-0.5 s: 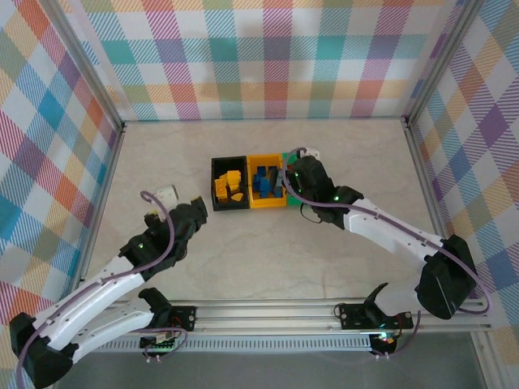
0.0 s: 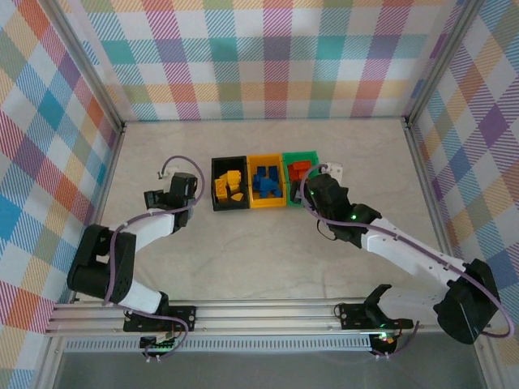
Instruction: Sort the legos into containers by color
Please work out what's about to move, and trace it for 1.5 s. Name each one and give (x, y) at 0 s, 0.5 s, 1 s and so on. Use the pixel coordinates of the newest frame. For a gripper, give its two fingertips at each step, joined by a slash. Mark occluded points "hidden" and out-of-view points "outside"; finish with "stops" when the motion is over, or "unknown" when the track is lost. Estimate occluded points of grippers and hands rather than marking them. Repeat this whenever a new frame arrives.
robot's left gripper: (152, 194)/(180, 189) (160, 195)/(187, 191) stops
robot's right gripper: (299, 184)/(329, 188) (321, 191)/(351, 196) (346, 182)/(377, 186) (348, 190)/(375, 192)

